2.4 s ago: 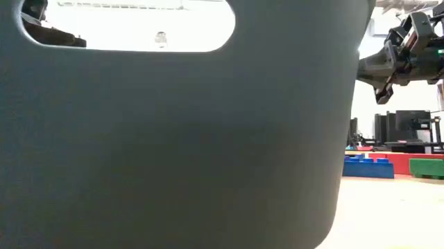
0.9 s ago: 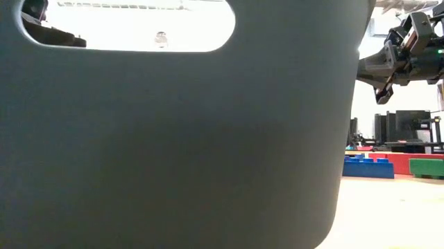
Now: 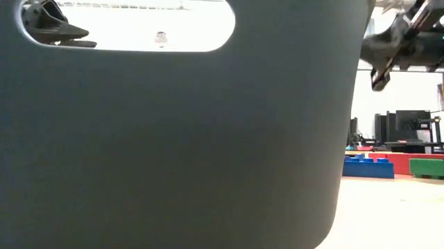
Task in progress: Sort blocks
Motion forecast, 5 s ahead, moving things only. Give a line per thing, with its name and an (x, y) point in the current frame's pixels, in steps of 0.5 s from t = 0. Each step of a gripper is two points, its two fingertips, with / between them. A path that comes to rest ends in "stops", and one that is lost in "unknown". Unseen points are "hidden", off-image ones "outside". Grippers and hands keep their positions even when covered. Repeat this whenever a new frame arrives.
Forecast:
left gripper: (89, 33)/(97, 44) (106, 27)/(111, 37) (141, 58)/(146, 59) (183, 87)/(191, 81) (210, 93)/(222, 86) (215, 110)/(231, 105) (215, 133)/(231, 130) (207, 139)/(220, 135) (182, 123)/(194, 120) (161, 110)/(171, 107) (151, 107)/(161, 103)
right gripper: (345, 50)/(350, 54) (329, 34)/(335, 39) (314, 47)/(321, 52) (305, 62)/(312, 67) (311, 73)/(318, 78) (318, 81)/(325, 86) (319, 84)/(326, 90) stops

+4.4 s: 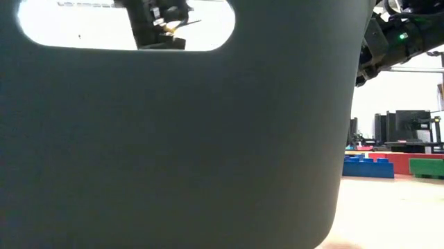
left gripper: (163, 111)/(173, 107) (153, 107)/(163, 104) (142, 104)/(153, 100) (141, 87)/(153, 86) (141, 71)/(154, 72) (142, 52)/(159, 60) (146, 56)/(160, 61) (160, 84)/(173, 84) (153, 103)/(168, 103) (141, 119)/(158, 119) (130, 135)/(147, 135)

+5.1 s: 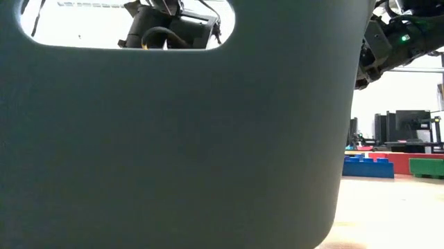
left gripper: (128, 138)/(146, 138) (130, 138)/(144, 138) (153, 114)/(163, 114) (165, 86)/(173, 84) (174, 90)/(181, 87) (185, 107)/(192, 103) (193, 109)/(200, 105) (193, 109)/(201, 105) (192, 97)/(202, 94) (195, 76)/(204, 73) (197, 67)/(202, 66)
right gripper: (323, 90)/(330, 95) (323, 90)/(330, 95) (316, 90)/(323, 95) (306, 75)/(313, 81) (298, 63)/(305, 68) (289, 57)/(296, 62) (289, 57)/(296, 63) (291, 59)/(298, 64) (290, 60)/(297, 65) (291, 68)/(298, 73) (300, 85)/(310, 90)

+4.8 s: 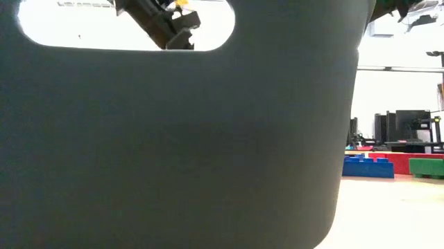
left gripper: (196, 73)/(204, 71) (200, 59)/(200, 60) (193, 44)/(189, 48) (169, 28)/(166, 32) (161, 39)/(158, 44) (167, 48)/(164, 53) (172, 57)/(169, 62) (175, 64)/(177, 65) (178, 69)/(184, 66) (182, 71)/(186, 69) (182, 68)/(187, 66)
right gripper: (295, 76)/(304, 82) (308, 98)/(320, 103) (318, 120)/(333, 124) (323, 142)/(340, 144) (312, 160)/(330, 163) (296, 157)/(311, 158) (281, 153)/(292, 154) (272, 147)/(281, 149) (265, 140)/(272, 142) (257, 131)/(264, 134) (243, 114)/(248, 118)

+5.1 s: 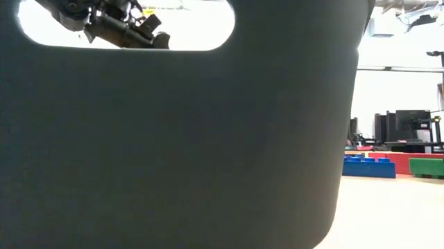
left gripper: (182, 68)/(187, 66) (180, 61)/(185, 59) (177, 69)/(182, 66) (177, 69)/(182, 66) (175, 67)/(179, 64) (179, 59)/(178, 61) (178, 59)/(175, 63) (157, 65)/(160, 65) (133, 80)/(140, 77) (117, 95)/(126, 92) (131, 87)/(139, 84)
right gripper: (239, 111)/(245, 114) (222, 93)/(228, 97) (205, 77)/(208, 82) (187, 68)/(191, 72) (172, 61)/(176, 65) (164, 54)/(169, 58) (164, 55)/(169, 59) (179, 67)/(184, 71) (210, 89)/(217, 93) (248, 114)/(256, 118) (273, 131)/(283, 135)

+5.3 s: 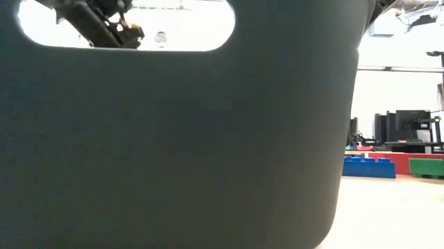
left gripper: (139, 82)/(147, 79) (149, 70)/(155, 67) (149, 66)/(153, 65) (149, 59)/(147, 63) (155, 54)/(151, 58) (160, 50)/(155, 54) (162, 48)/(158, 52) (147, 51)/(142, 57) (152, 50)/(146, 55) (156, 49)/(151, 54) (161, 48)/(156, 52)
right gripper: (288, 142)/(298, 145) (300, 154)/(310, 157) (302, 156)/(313, 159) (283, 134)/(295, 138) (241, 94)/(254, 100) (200, 54)/(212, 62) (212, 51)/(223, 61) (316, 107)/(330, 111) (437, 140)/(443, 142) (427, 144)/(431, 143) (407, 143)/(415, 140)

